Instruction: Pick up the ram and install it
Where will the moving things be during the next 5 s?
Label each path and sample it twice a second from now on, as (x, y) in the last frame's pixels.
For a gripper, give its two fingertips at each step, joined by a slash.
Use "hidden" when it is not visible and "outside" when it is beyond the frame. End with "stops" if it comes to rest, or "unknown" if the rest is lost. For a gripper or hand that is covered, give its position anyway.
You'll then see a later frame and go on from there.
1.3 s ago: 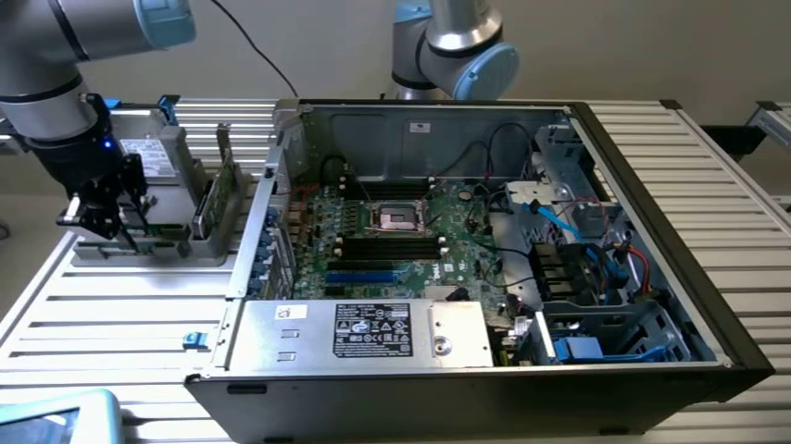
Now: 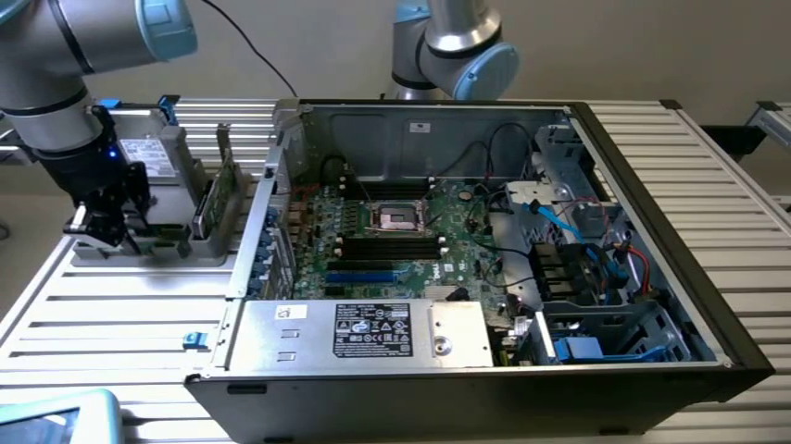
green RAM stick: (130, 247) (130, 247) (130, 247) (130, 247) (129, 246) (128, 245) (123, 237) (117, 228) (109, 218) (101, 207) (93, 196)
black robot gripper: (140, 253)/(150, 233) (142, 253)/(150, 236) (144, 253)/(150, 238) (146, 253)/(151, 241) (148, 249)/(149, 244) (147, 247)/(148, 242) (142, 239)/(143, 234) (135, 230)/(137, 225) (128, 219)/(130, 214) (121, 208)/(123, 203) (114, 197)/(116, 192)

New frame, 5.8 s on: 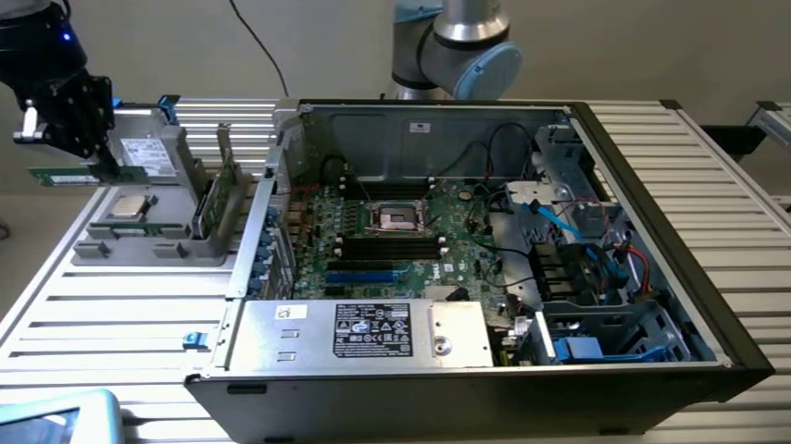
green RAM stick: (88, 176) (89, 162) (95, 148) (106, 137) (118, 126) (132, 116) (154, 116) (177, 116) (200, 116) (223, 117) (246, 117)
black robot gripper: (109, 178)/(112, 173) (111, 163)/(115, 158) (117, 150)/(121, 145) (129, 139)/(132, 134) (140, 127)/(143, 122) (154, 117)/(157, 112) (176, 117)/(178, 112) (198, 117)/(201, 112) (221, 117)/(224, 112) (244, 118)/(246, 113) (267, 119)/(269, 114)

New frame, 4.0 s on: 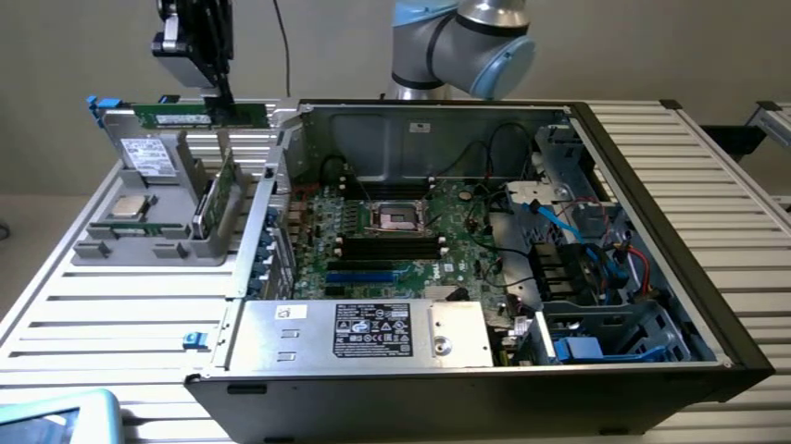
green RAM stick: (200, 116) (223, 117) (246, 117) (269, 118) (291, 119) (314, 123) (337, 125) (354, 128) (368, 130) (372, 131) (375, 132)
black robot gripper: (221, 117)/(224, 112) (244, 118)/(246, 113) (267, 119)/(269, 114) (290, 120)/(291, 115) (312, 121)/(313, 116) (334, 124)/(336, 119) (356, 127)/(358, 122) (374, 129)/(375, 124) (389, 131)/(389, 126) (392, 132)/(392, 127) (395, 133)/(395, 129)

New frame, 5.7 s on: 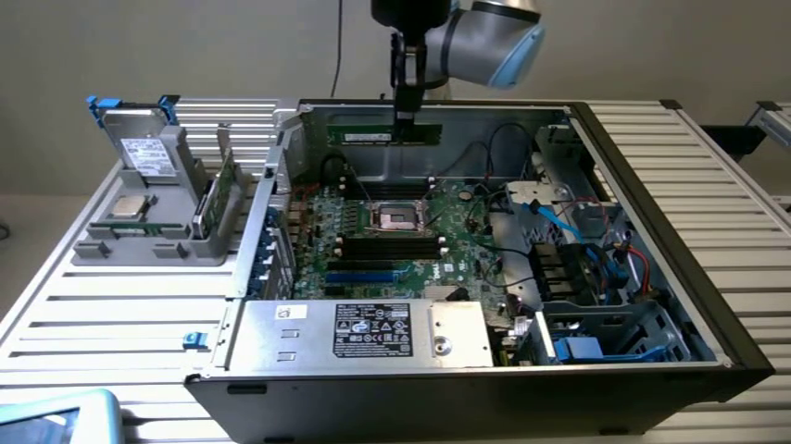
green RAM stick: (384, 134) (394, 136) (396, 139) (397, 142) (398, 146) (398, 149) (398, 151) (398, 154) (398, 157) (396, 161) (395, 164)
black robot gripper: (404, 136)/(404, 131) (413, 136)/(413, 131) (416, 139)/(416, 134) (417, 142)/(417, 138) (417, 146)/(417, 141) (418, 149)/(418, 144) (417, 151)/(417, 146) (417, 154)/(417, 149) (416, 157)/(416, 152) (416, 161)/(416, 156) (415, 164)/(415, 159)

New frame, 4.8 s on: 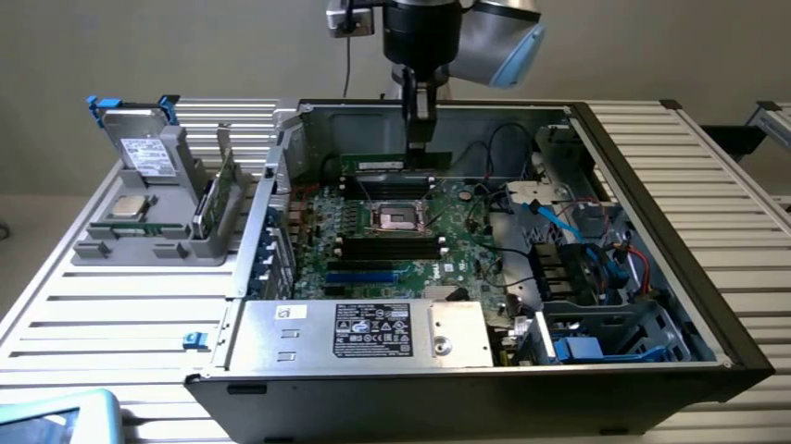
green RAM stick: (395, 163) (395, 166) (394, 170) (393, 173) (393, 178) (392, 183) (392, 187) (392, 192) (392, 197) (392, 202) (392, 204)
black robot gripper: (415, 163)/(415, 158) (414, 166)/(414, 161) (413, 170)/(413, 165) (412, 173)/(412, 168) (412, 178)/(412, 173) (412, 183)/(412, 178) (412, 187)/(412, 182) (412, 192)/(412, 187) (412, 197)/(412, 192) (411, 202)/(411, 197) (410, 204)/(410, 199)

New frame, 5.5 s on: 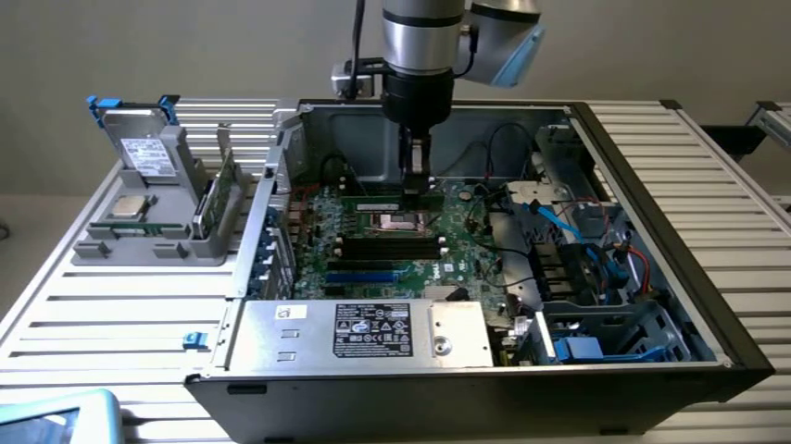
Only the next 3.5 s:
green RAM stick: (392, 205) (392, 208) (392, 212) (392, 216) (392, 220) (392, 224) (392, 228) (392, 231)
black robot gripper: (410, 205)/(410, 200) (410, 209)/(410, 204) (410, 213)/(410, 208) (409, 217)/(409, 212) (409, 221)/(409, 216) (409, 224)/(409, 220) stops

